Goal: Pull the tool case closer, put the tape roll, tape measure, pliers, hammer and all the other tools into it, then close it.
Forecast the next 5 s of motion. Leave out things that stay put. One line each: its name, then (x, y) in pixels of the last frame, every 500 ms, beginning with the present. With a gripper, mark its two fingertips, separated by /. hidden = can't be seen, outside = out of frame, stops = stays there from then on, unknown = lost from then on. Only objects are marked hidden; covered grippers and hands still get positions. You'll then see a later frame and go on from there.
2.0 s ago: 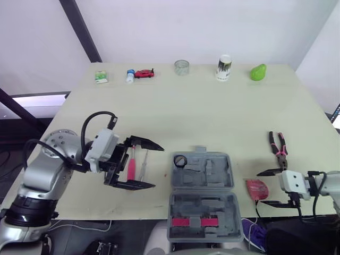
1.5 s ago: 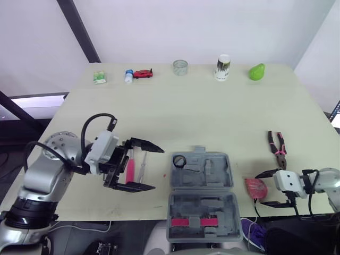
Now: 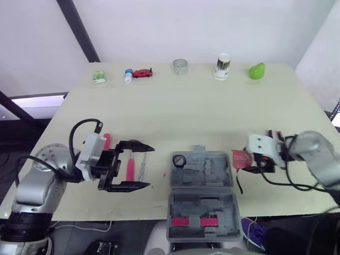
pink tape measure: (242, 159) (231, 160) (223, 162) (219, 164) stops
left gripper: (155, 149)/(150, 184) (150, 149)/(148, 183) (148, 148)/(146, 181) (148, 146)/(147, 178) (149, 146)/(148, 177) (150, 146)/(149, 177) (151, 145)/(151, 177) (153, 144)/(152, 176) stops
right gripper: (242, 151)/(240, 168) (230, 154)/(229, 169) (222, 156)/(222, 170) (219, 157)/(219, 172) (217, 156)/(217, 172) (218, 154)/(217, 173) (217, 150)/(216, 167) (217, 147)/(216, 160) (217, 148)/(215, 159) (217, 154)/(215, 161) (215, 156)/(214, 163)

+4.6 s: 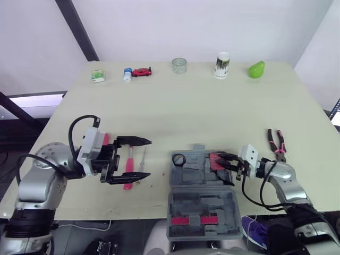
black and pink pliers: (278, 150) (276, 152) (273, 153) (272, 154) (277, 151) stops
left gripper: (152, 142)/(151, 174) (151, 142)/(150, 174) (151, 142)/(150, 173) (147, 141)/(148, 172) (133, 138)/(139, 163) (89, 155)/(104, 169) (48, 185)/(69, 190) (69, 165)/(87, 175) (119, 134)/(130, 153) (152, 135)/(151, 164) (158, 137)/(154, 169)
right gripper: (217, 155)/(215, 161) (215, 156)/(213, 163) (213, 157)/(212, 164) (216, 156)/(214, 163) (238, 146)/(235, 152) (299, 160)/(284, 165) (337, 186)/(323, 191) (334, 174)/(315, 177) (307, 157)/(284, 158) (290, 157)/(270, 157) (286, 157)/(268, 156)

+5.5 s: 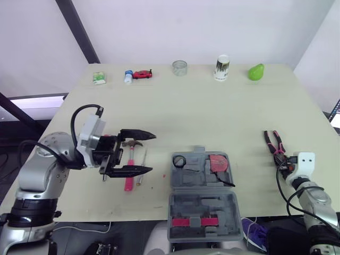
black and pink pliers: (277, 149) (268, 144) (226, 161) (203, 174) (195, 177) (192, 177) (192, 177) (192, 177) (192, 178) (193, 178) (194, 180)
left gripper: (157, 137)/(153, 168) (154, 135)/(151, 167) (146, 148)/(141, 179) (139, 156)/(132, 187) (137, 155)/(131, 186) (139, 153)/(132, 184) (141, 153)/(135, 184) (143, 152)/(136, 183) (143, 152)/(137, 183) (144, 152)/(137, 184) (145, 152)/(140, 184)
right gripper: (281, 156)/(275, 156) (274, 147)/(269, 151) (236, 158)/(234, 165) (214, 170)/(213, 177) (206, 173)/(205, 180) (203, 171)/(202, 181) (197, 165)/(197, 172) (192, 165)/(192, 167) (192, 168)/(192, 170) (193, 169)/(193, 172) (194, 170)/(194, 172)

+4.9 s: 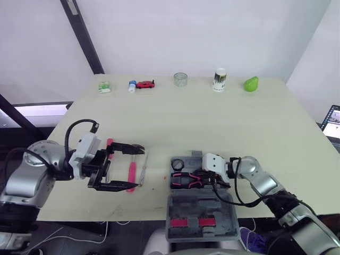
pink tape measure: hidden (217, 164) (217, 164) (217, 164) (217, 164) (217, 164) (217, 164) (217, 164) (217, 164) (217, 161) (216, 154)
black and pink pliers: (193, 181) (194, 179) (194, 179) (194, 179) (194, 179) (194, 179) (194, 179) (194, 179) (194, 179) (194, 176) (194, 168)
grey tool case: (202, 197) (202, 197) (202, 197) (202, 197) (202, 197) (202, 197) (202, 197) (202, 197) (202, 197) (202, 193) (201, 184)
left gripper: (145, 152)/(139, 185) (132, 149)/(133, 176) (90, 166)/(103, 181) (71, 195)/(87, 208) (129, 193)/(133, 205) (151, 196)/(152, 201) (158, 196)/(159, 198) (164, 194)/(165, 195) (170, 192)/(170, 193) (173, 187)/(173, 189) (174, 178)/(174, 180)
right gripper: (193, 172)/(193, 174) (217, 157)/(215, 160) (284, 164)/(273, 168) (333, 192)/(310, 197) (273, 183)/(266, 188) (245, 189)/(243, 192) (234, 191)/(234, 193) (230, 189)/(230, 191) (229, 189)/(229, 191) (228, 186)/(228, 187) (226, 178)/(226, 179)

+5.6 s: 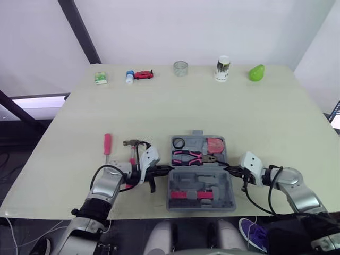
pink tape measure: (215, 146) (213, 144) (211, 142) (209, 141) (208, 141) (208, 141) (209, 141) (210, 142) stops
black and pink pliers: (193, 158) (191, 157) (189, 155) (188, 154) (188, 154) (188, 154) (188, 154) (189, 155) stops
grey tool case: (200, 173) (196, 171) (194, 170) (194, 169) (194, 168) (194, 168) (194, 169) stops
left gripper: (174, 167)/(174, 169) (172, 165)/(172, 167) (170, 164)/(170, 166) (169, 164)/(169, 166) (168, 164)/(168, 165) (168, 164)/(168, 166) (157, 162)/(159, 165) (128, 158)/(137, 163) (100, 154)/(115, 161) (77, 166)/(96, 173) (88, 171)/(108, 176)
right gripper: (224, 168)/(224, 169) (220, 167)/(220, 168) (218, 165)/(218, 166) (217, 163)/(217, 164) (217, 162)/(217, 164) (216, 162)/(216, 164) (228, 163)/(226, 165) (259, 165)/(251, 170) (289, 167)/(276, 174) (315, 175)/(296, 182) (306, 173)/(288, 187)

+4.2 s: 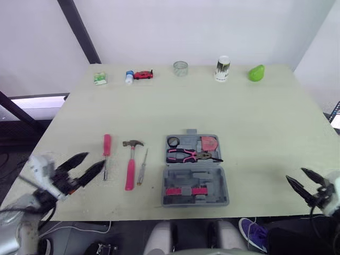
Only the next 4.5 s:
clear tester screwdriver: (142, 168) (142, 168) (142, 168) (143, 167) (144, 167) (145, 166) (145, 166) (147, 164) (150, 160) (165, 160)
left gripper: (89, 152)/(106, 160) (69, 175)/(89, 181) (111, 162)/(131, 167) (126, 160)/(148, 163) (130, 163)/(154, 164) (132, 165)/(158, 165) (136, 166)/(154, 166) (145, 165)/(149, 165) (148, 161)/(152, 162) (162, 158)/(166, 163)
right gripper: (301, 168)/(286, 176) (325, 180)/(303, 187) (283, 164)/(270, 184) (265, 157)/(257, 183) (257, 153)/(253, 182) (252, 151)/(250, 182) (251, 151)/(249, 181) (251, 149)/(248, 179) (249, 150)/(246, 179) (246, 149)/(243, 178)

